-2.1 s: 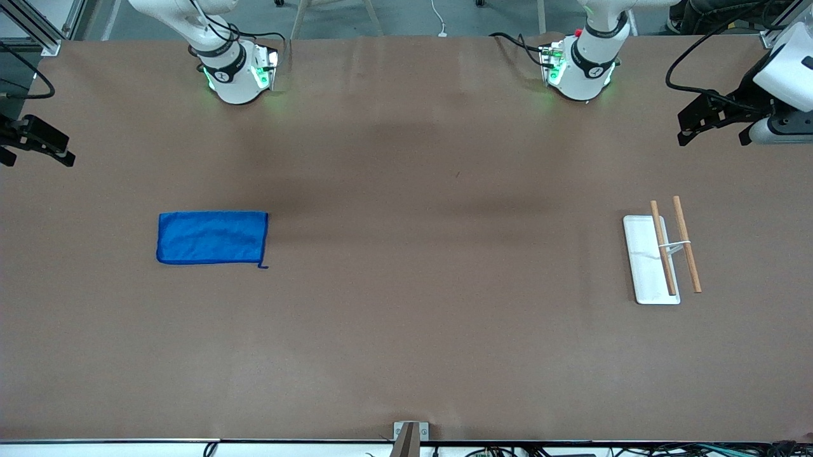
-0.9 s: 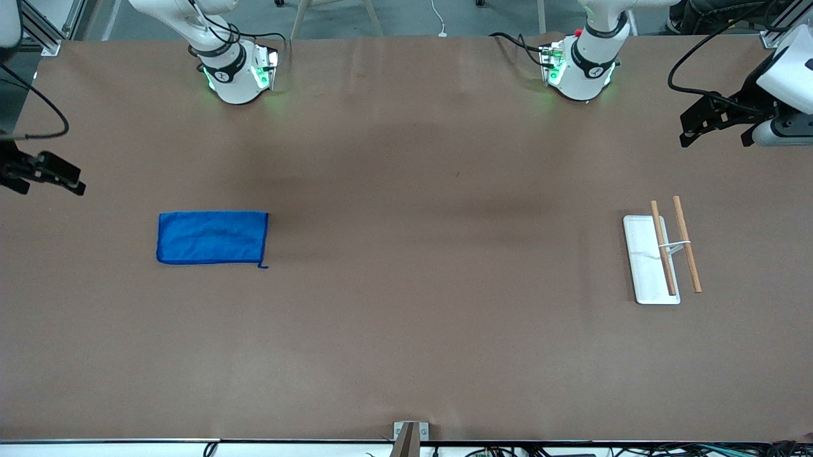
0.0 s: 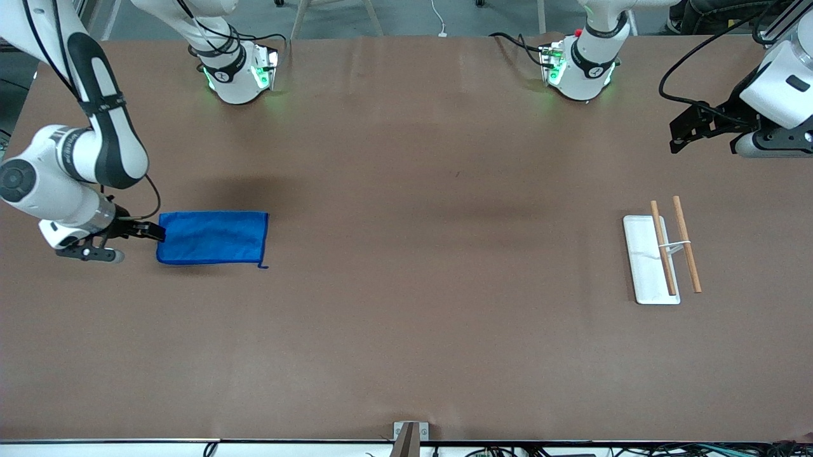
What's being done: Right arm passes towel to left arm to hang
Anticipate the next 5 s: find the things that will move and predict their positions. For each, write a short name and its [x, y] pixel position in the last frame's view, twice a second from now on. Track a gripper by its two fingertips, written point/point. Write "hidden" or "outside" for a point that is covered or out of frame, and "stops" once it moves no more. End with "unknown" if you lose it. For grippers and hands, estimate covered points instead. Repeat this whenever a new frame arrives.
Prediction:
blue towel: [212, 237] [212, 237] [213, 237] [214, 237] [217, 235] [218, 225] [242, 214] [326, 200] [388, 176] [426, 138] [463, 101]
robot's left gripper: [674, 149]/[729, 149] [675, 149]/[730, 149] [675, 149]/[730, 149] [675, 149]/[730, 149] [675, 149]/[730, 149] [675, 149]/[730, 149] [675, 149]/[731, 149] [653, 145]/[707, 149] [573, 117]/[612, 145] [530, 120]/[545, 162] [524, 143]/[521, 178]
robot's right gripper: [128, 235]/[161, 238] [156, 243]/[187, 244] [181, 241]/[208, 243] [189, 240]/[207, 241] [197, 235]/[202, 235] [177, 222]/[182, 222] [216, 210]/[221, 210] [316, 192]/[320, 191] [393, 159]/[396, 157] [445, 124]/[447, 121] [485, 85]/[488, 82]

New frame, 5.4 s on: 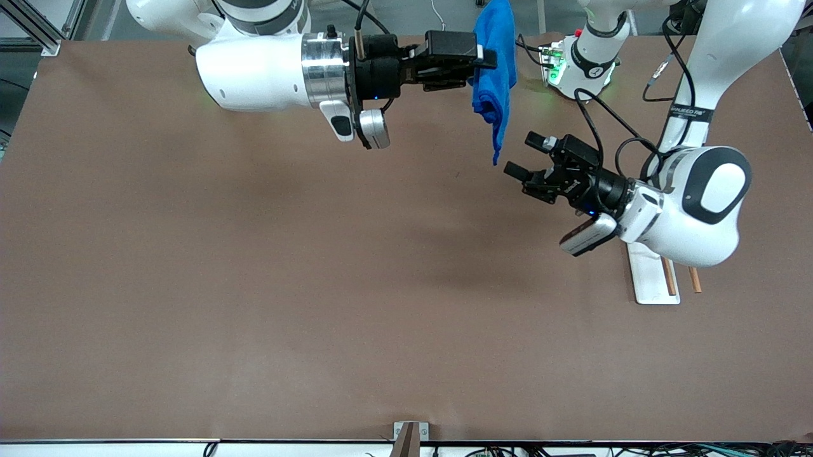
blue towel: [494, 70] [501, 67] [504, 66] [506, 75] [511, 99] [540, 165] [556, 185] [588, 200] [619, 226] [624, 234] [649, 233]
robot's left gripper: [526, 137]/[506, 163] [527, 104]/[503, 131] [523, 93]/[508, 111] [519, 102]/[516, 105] [535, 109]/[534, 111] [562, 120]/[561, 121] [580, 153]/[580, 154] [608, 182]/[609, 182] [638, 206]/[639, 206] [655, 214]/[656, 214] [683, 214]/[685, 214]
robot's right gripper: [504, 62]/[506, 58] [513, 56]/[515, 52] [513, 57]/[515, 53] [512, 59]/[514, 55] [505, 70]/[510, 61] [442, 148]/[459, 132] [370, 210]/[393, 206] [272, 234]/[300, 233] [146, 239]/[184, 242] [68, 193]/[114, 198] [16, 162]/[66, 168]

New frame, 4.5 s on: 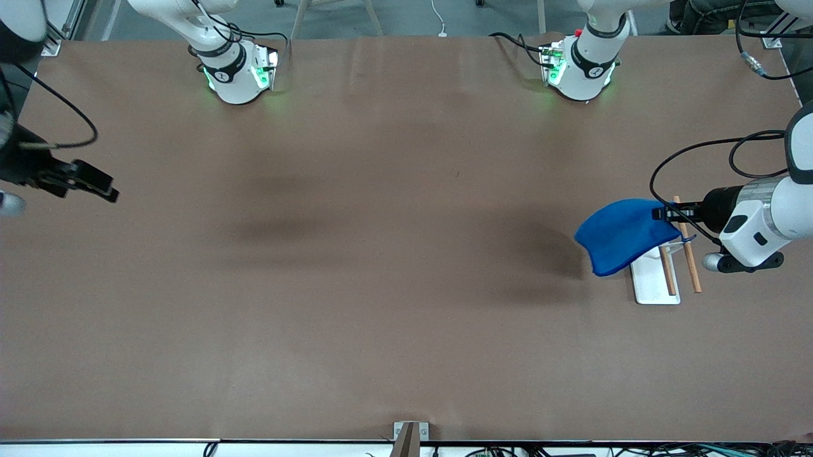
blue towel: [624, 234] [649, 233] [673, 232] [684, 233] [689, 235] [693, 237] [694, 237] [671, 239] [662, 240] stops
robot's left gripper: [655, 214]/[656, 214] [683, 214]/[684, 214] [709, 213]/[711, 213] [730, 211]/[732, 211] [742, 219]/[744, 219] [749, 224]/[751, 224] [759, 229]/[760, 229] [750, 229]/[773, 232] [764, 234]/[810, 242] [749, 227]/[799, 233] [710, 215]/[763, 220]
robot's right gripper: [68, 193]/[114, 198] [16, 162]/[66, 168] [25, 161]/[76, 167] [18, 161]/[70, 163] stops

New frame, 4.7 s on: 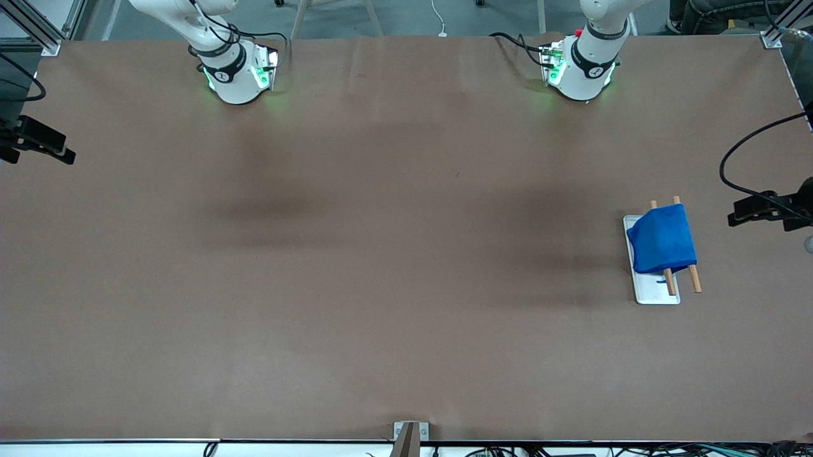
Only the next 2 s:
robot's left gripper: [731, 222]/[782, 226] [704, 212]/[757, 219] [683, 174]/[743, 181] [674, 135]/[730, 138] [677, 124]/[733, 126]

